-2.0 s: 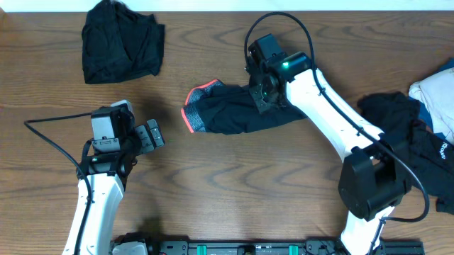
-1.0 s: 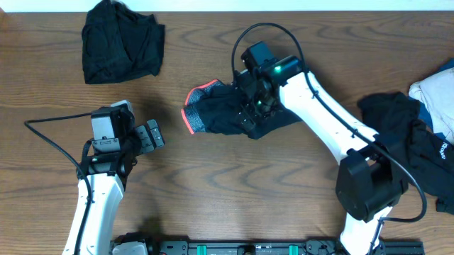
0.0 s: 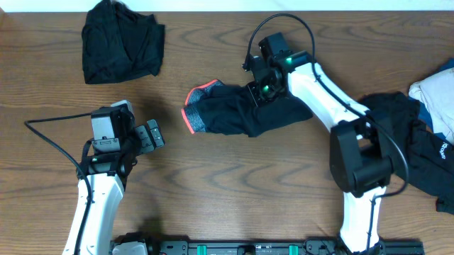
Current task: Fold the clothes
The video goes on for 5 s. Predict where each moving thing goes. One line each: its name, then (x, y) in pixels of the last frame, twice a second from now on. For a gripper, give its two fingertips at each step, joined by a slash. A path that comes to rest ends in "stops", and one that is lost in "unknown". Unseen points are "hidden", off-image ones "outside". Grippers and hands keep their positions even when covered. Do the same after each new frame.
dark shorts with red trim: (248, 108) (245, 106) (245, 106) (245, 106) (251, 102) (254, 99) (255, 99) (256, 99) (254, 100) (251, 102) (248, 103)
robot's left gripper: (127, 139)/(158, 128) (127, 141)/(158, 129) (127, 142)/(158, 130) (128, 142)/(158, 131) (141, 142)/(170, 131) (154, 127)/(178, 115) (181, 119)/(199, 104) (187, 122)/(204, 105) (196, 121)/(212, 105) (202, 115)/(208, 109) (201, 120)/(201, 119)
robot's right gripper: (251, 100)/(251, 100) (243, 100)/(243, 100) (239, 89)/(239, 89) (235, 112)/(238, 112) (246, 108)/(249, 108) (255, 71)/(277, 68) (282, 69)/(308, 70) (284, 72)/(310, 71) (284, 72)/(310, 72) (284, 73)/(310, 72) (287, 76)/(313, 75)

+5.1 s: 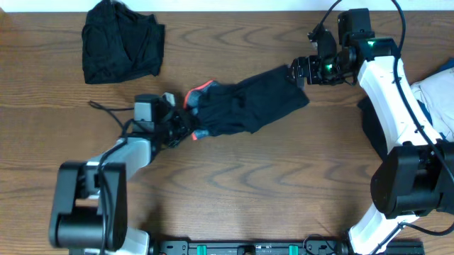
dark shorts with red trim: (248, 103) (207, 119) (187, 127) (179, 130) (179, 130) (179, 131) (177, 132) (175, 133) stops
robot's left gripper: (195, 123)/(195, 123) (157, 137)/(158, 136) (136, 127)/(145, 122) (125, 145)/(155, 127) (116, 161)/(143, 139) (134, 157)/(159, 139) (138, 161)/(154, 149) (125, 165)/(128, 164) (99, 178)/(128, 156) (111, 162)/(137, 142) (125, 140)/(125, 140)
robot's right gripper: (287, 76)/(313, 76) (289, 76)/(312, 75) (269, 81)/(293, 76) (252, 92)/(275, 85) (251, 93)/(275, 85) (251, 92)/(275, 84) (251, 92)/(275, 84) (251, 92)/(275, 84) (251, 93)/(275, 85) (248, 98)/(270, 90) (247, 98)/(270, 90)

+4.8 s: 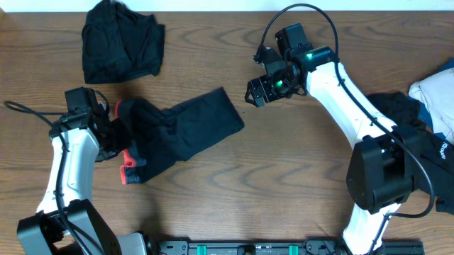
dark shorts with red trim: (174, 134) (173, 134) (173, 134) (173, 134) (173, 134) (167, 125) (162, 120) (161, 120) (161, 120) (160, 120) (171, 120)
robot's left gripper: (124, 144)/(127, 142) (118, 146)/(134, 134) (117, 162)/(141, 145) (129, 159)/(136, 154) (128, 145)/(129, 144) (121, 113)/(121, 113) (99, 96)/(128, 85) (101, 101)/(130, 87) (102, 102)/(131, 89) (103, 104)/(132, 91) (104, 107)/(133, 93)
robot's right gripper: (247, 98)/(270, 90) (247, 98)/(270, 90) (247, 99)/(270, 91) (247, 99)/(270, 91) (248, 100)/(270, 91) (251, 119)/(273, 111) (247, 119)/(267, 113) (231, 115)/(248, 110) (217, 124)/(233, 123) (217, 127)/(219, 126) (236, 123)/(236, 123)

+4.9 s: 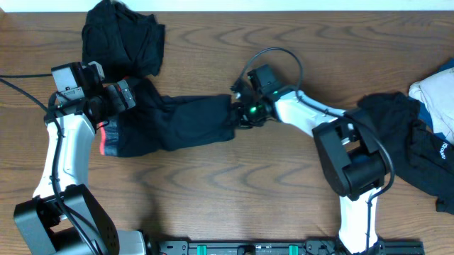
dark shorts with red trim: (160, 120) (213, 118) (272, 107) (258, 115) (244, 123) (232, 127) (229, 127) (229, 127) (229, 129) stops
robot's right gripper: (226, 125)/(226, 125) (282, 122)/(282, 122) (327, 87)/(327, 87) (255, 97)/(255, 97) (227, 119)/(227, 119) (206, 143)/(226, 137) (217, 112)/(220, 111) (207, 113)/(207, 113) (210, 145)/(210, 145) (206, 136)/(206, 136) (218, 161)/(219, 161)

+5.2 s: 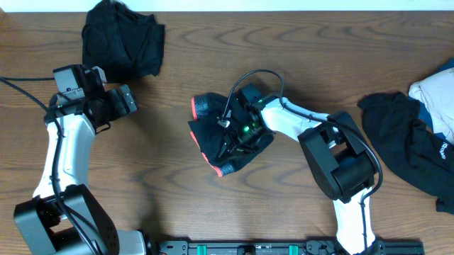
robot's left gripper: (106, 113)/(135, 98) (106, 113)/(135, 98) (106, 113)/(135, 98) (106, 113)/(135, 99) (106, 113)/(135, 99) (108, 116)/(136, 102) (140, 131)/(162, 115) (172, 140)/(192, 127) (178, 144)/(207, 132) (187, 155)/(210, 136) (195, 154)/(216, 133)
robot's right gripper: (218, 160)/(218, 160) (199, 122)/(201, 121) (204, 141)/(204, 141) (203, 131)/(205, 131) (214, 152)/(218, 152) (214, 156)/(222, 157) (220, 112)/(237, 113) (263, 90)/(284, 98) (304, 91)/(337, 98) (310, 97)/(344, 103) (310, 97)/(344, 103)

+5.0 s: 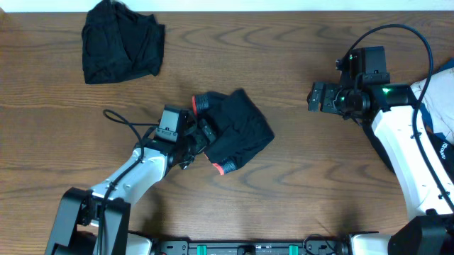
dark shorts with red trim: (231, 129) (237, 126) (242, 122) (248, 119) (220, 88) (185, 60) (163, 47) (145, 39) (128, 30) (117, 24) (112, 21)
robot's left gripper: (195, 154)/(216, 133) (209, 148)/(230, 129) (222, 139)/(226, 136) (223, 131)/(224, 131) (208, 87)/(210, 87) (176, 48)/(177, 48) (167, 31)/(168, 31) outside (114, 21)/(116, 20) (108, 21)/(110, 21) outside

